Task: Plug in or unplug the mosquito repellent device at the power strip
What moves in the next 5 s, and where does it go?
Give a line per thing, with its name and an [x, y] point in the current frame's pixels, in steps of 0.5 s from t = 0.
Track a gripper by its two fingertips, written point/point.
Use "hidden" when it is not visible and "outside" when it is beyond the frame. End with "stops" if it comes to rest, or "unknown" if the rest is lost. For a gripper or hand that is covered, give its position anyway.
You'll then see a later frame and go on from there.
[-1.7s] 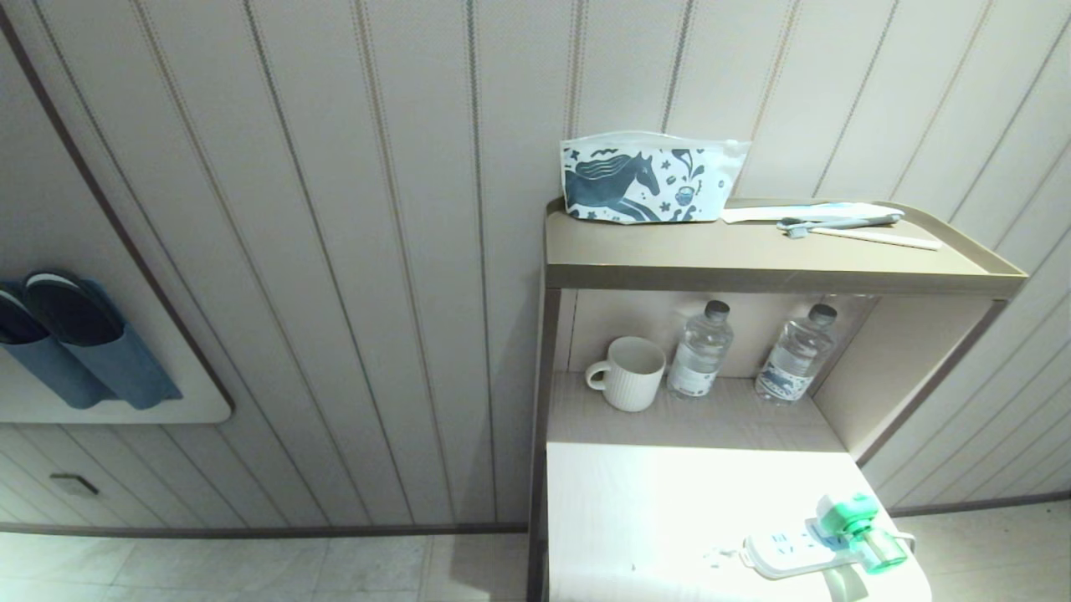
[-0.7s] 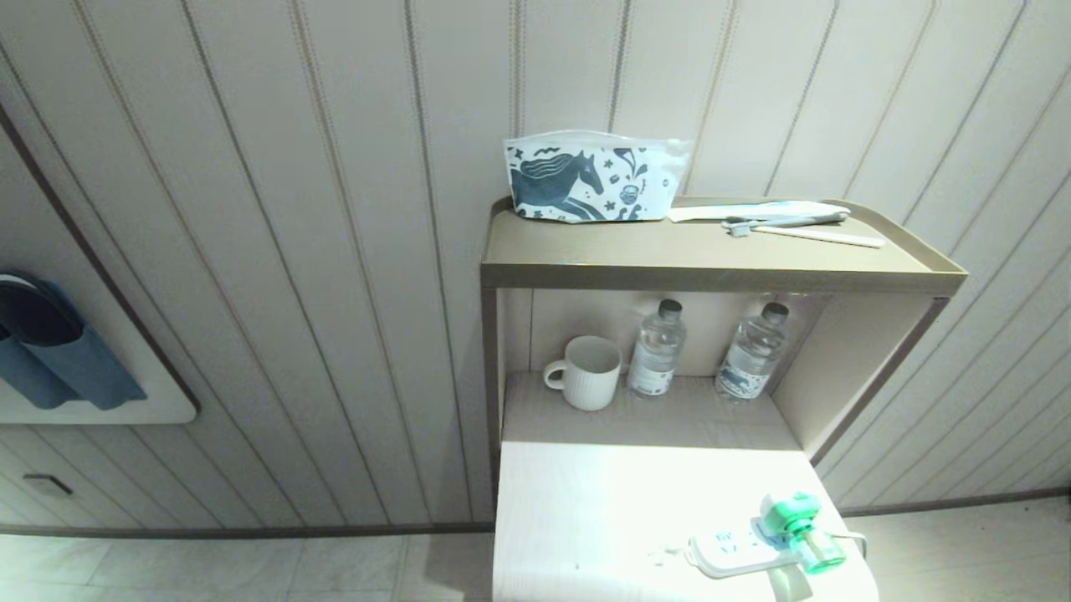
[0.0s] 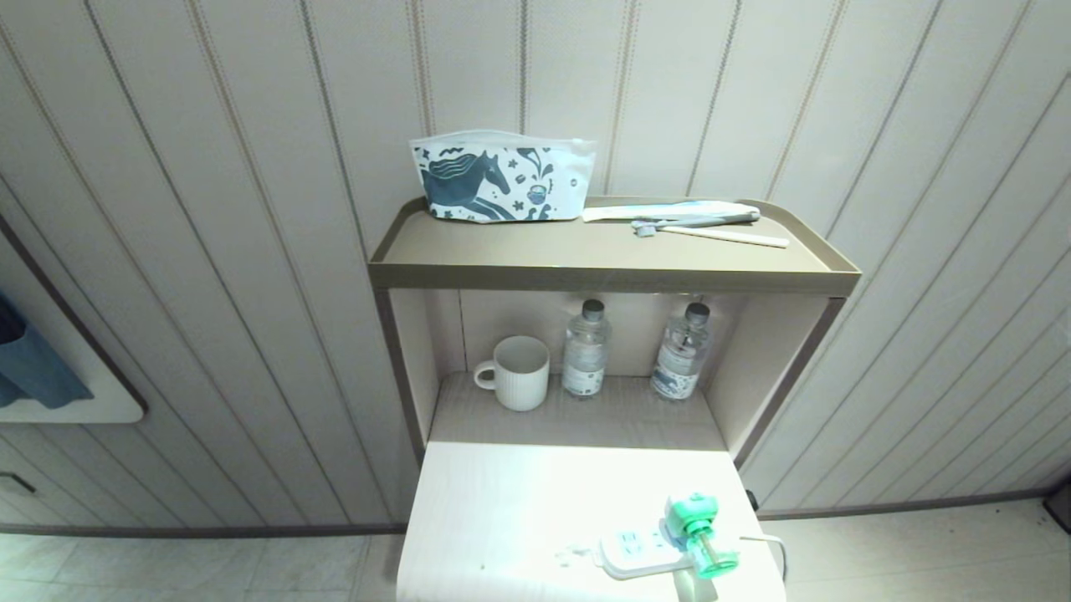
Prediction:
robot's right gripper: outside outside outside outside [948, 544]/[951, 542] [813, 543]/[828, 535] [724, 545]/[774, 515] [685, 559]/[744, 520] [670, 560]/[731, 520] [680, 553]/[723, 527] [685, 549]/[711, 533]

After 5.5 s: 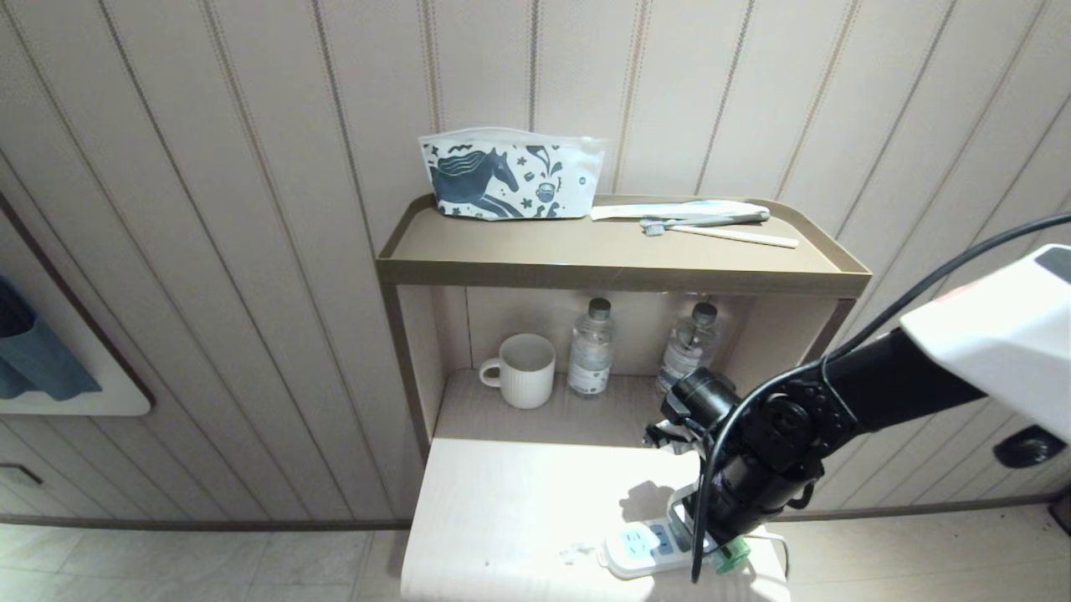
green and white mosquito repellent device: [706, 530] [709, 531] [711, 532] [713, 533] [713, 533] [713, 528] [716, 520] [723, 510] stops
white power strip: [673, 545] [674, 546] [674, 547] [674, 547] [671, 547] [671, 538] [674, 530] [679, 520] stops
robot's left gripper: outside outside outside outside outside [161, 544]/[162, 546] outside [546, 560]/[547, 563] [615, 559]/[617, 561] [656, 563]/[658, 565] [660, 532]/[662, 534]
robot's right gripper: [683, 553]/[712, 535] [667, 553]/[718, 522] [659, 539]/[719, 505] [677, 538]/[711, 517] [675, 536]/[710, 516] [675, 530]/[710, 511] [677, 523]/[712, 504] [681, 514]/[717, 497] stops

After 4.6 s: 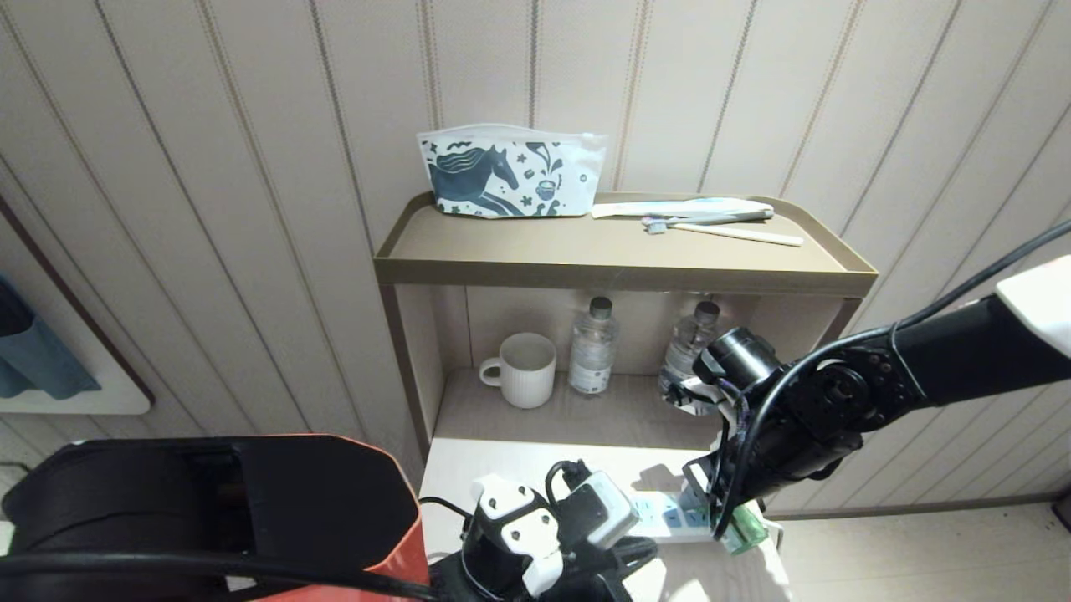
green and white mosquito repellent device: [726, 507] [727, 512] [726, 518] [720, 526] [718, 528] [721, 533] [722, 534] [721, 524] [732, 514] [754, 515] [789, 517]
white power strip: [684, 515] [686, 521] [686, 528] [680, 536] [678, 538] stops
robot's left gripper: [657, 553]/[659, 555] [661, 531]/[662, 532] [656, 524]/[657, 525] [651, 534]/[652, 536] [649, 540]/[651, 541] [648, 545]/[649, 546] [647, 547]/[648, 548] [649, 544]/[650, 545] [660, 485]/[661, 486] [596, 468]/[597, 470] [356, 404]/[357, 405]
robot's right gripper: [685, 510]/[720, 494] [685, 515]/[719, 500] [685, 521]/[720, 506] [680, 532]/[715, 516] [680, 541]/[714, 524] [681, 542]/[715, 524] [684, 539]/[717, 515] [680, 531]/[713, 507] [686, 513]/[721, 490] [704, 515]/[740, 492] [736, 516]/[775, 492]

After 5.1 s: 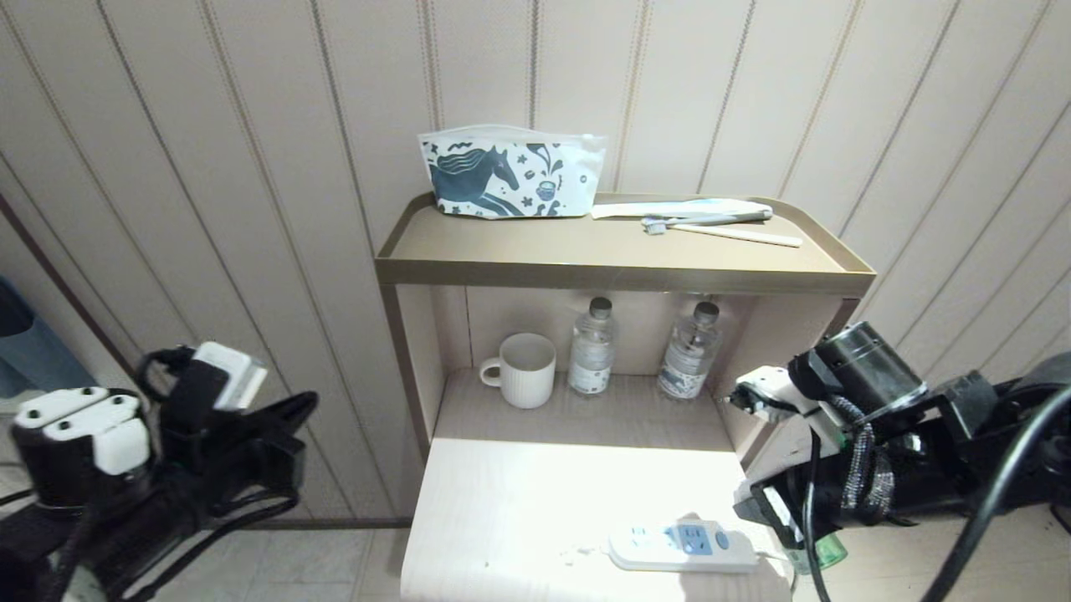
green and white mosquito repellent device: [795, 518] [847, 522] [871, 514] [880, 474] [895, 429] [905, 412] [918, 405] [940, 400] [953, 398] [954, 398] [932, 370]
white power strip: [683, 545] [683, 545] [681, 545] [681, 545] [681, 545] [682, 543] [689, 532] [705, 508] [726, 474] [744, 446] [750, 438]
robot's left gripper: [320, 400]/[321, 400] [104, 383]/[106, 383] outside outside outside stops
robot's right gripper: [740, 516]/[780, 493] [784, 517]/[828, 496] [806, 506]/[853, 487] [816, 455]/[866, 442] [829, 403]/[880, 390] [840, 389]/[893, 376] [848, 384]/[901, 372] [870, 374]/[926, 361] [880, 371]/[936, 358] [885, 372]/[941, 359] [867, 339]/[923, 331]

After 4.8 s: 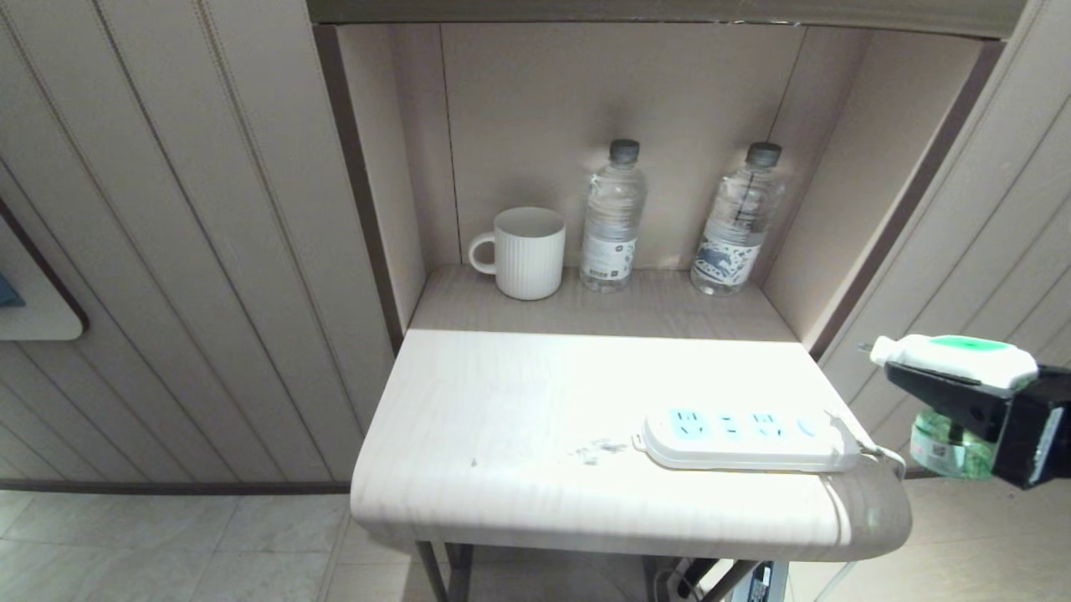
green and white mosquito repellent device: [952, 398] [901, 329] [844, 305] [791, 306] [752, 301] [729, 298] [719, 302] [720, 302] [724, 301] [726, 302] [735, 304]
robot's right gripper: [880, 369]/[936, 357] [845, 300]/[907, 299] [800, 282]/[858, 285] [751, 282]/[805, 286] [726, 256]/[777, 261] [706, 257]/[756, 262] [696, 273]/[744, 278] [698, 272]/[745, 278] [696, 262]/[769, 272] [697, 259]/[784, 270] [713, 271]/[812, 281]

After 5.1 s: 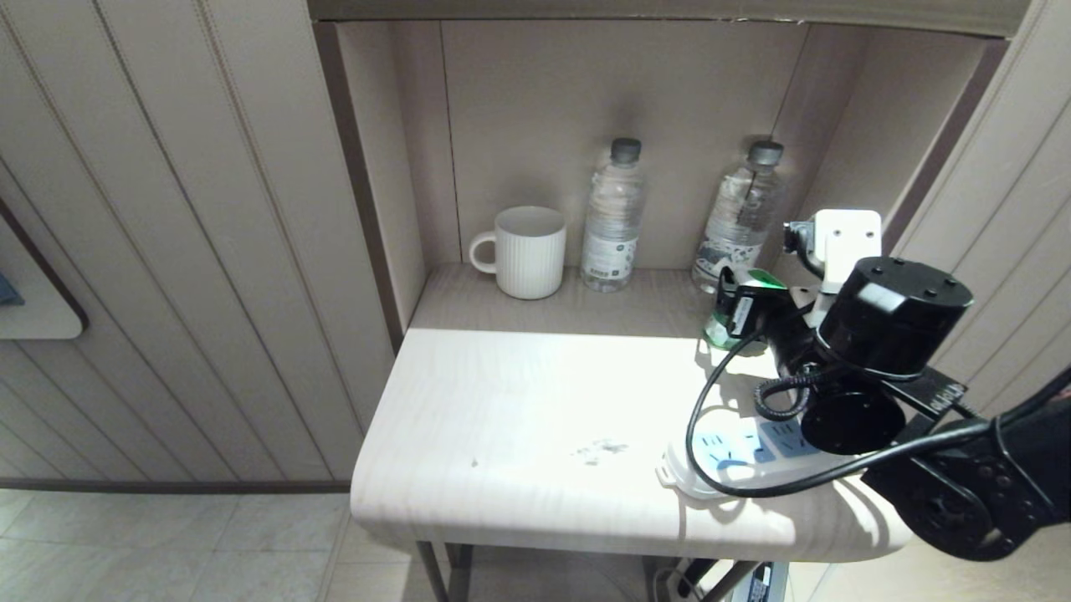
green and white mosquito repellent device: [738, 304] [740, 309] [715, 356] [726, 377] stops
robot's right gripper: [721, 274]/[823, 283] [732, 282]/[841, 288] [704, 280]/[811, 285] [721, 274]/[833, 278] [733, 281]/[850, 277] [764, 297]/[891, 285] [941, 307]/[1026, 300] outside outside outside outside

